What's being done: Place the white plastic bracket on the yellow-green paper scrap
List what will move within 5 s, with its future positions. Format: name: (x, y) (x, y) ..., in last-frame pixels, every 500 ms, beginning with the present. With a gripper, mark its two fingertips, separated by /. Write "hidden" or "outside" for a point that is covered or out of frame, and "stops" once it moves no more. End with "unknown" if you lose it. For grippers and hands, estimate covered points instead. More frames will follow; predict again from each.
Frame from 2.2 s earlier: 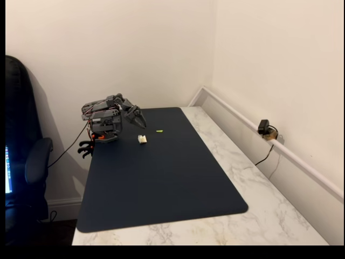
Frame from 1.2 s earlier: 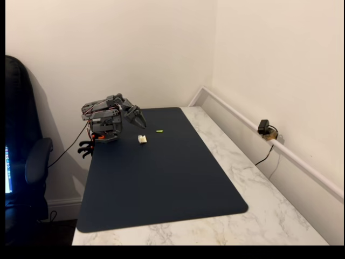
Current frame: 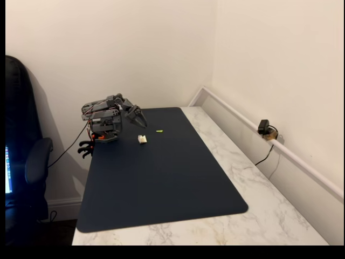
gray robot gripper: (145, 127)/(147, 126) (147, 118)/(149, 116) (146, 115)/(148, 114) (144, 114)/(148, 112) (139, 123)/(148, 119) (137, 131)/(149, 127) (136, 137)/(150, 132) (136, 139)/(150, 134) (137, 141)/(151, 137) (136, 142)/(147, 138) (136, 141)/(144, 137)

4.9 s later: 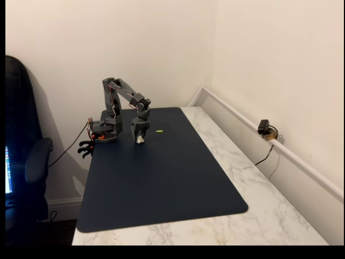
white plastic bracket: (140, 139) (143, 132) (154, 121) (157, 122) (159, 125) (160, 129) stops
gray robot gripper: (136, 142)/(143, 139) (139, 135)/(147, 131) (150, 124)/(158, 121) (153, 125)/(160, 122) (155, 128)/(162, 124) (155, 129)/(163, 126) (155, 123)/(160, 120) (153, 116)/(155, 114) (152, 117)/(153, 115) (150, 120)/(151, 119) (148, 123)/(149, 122)

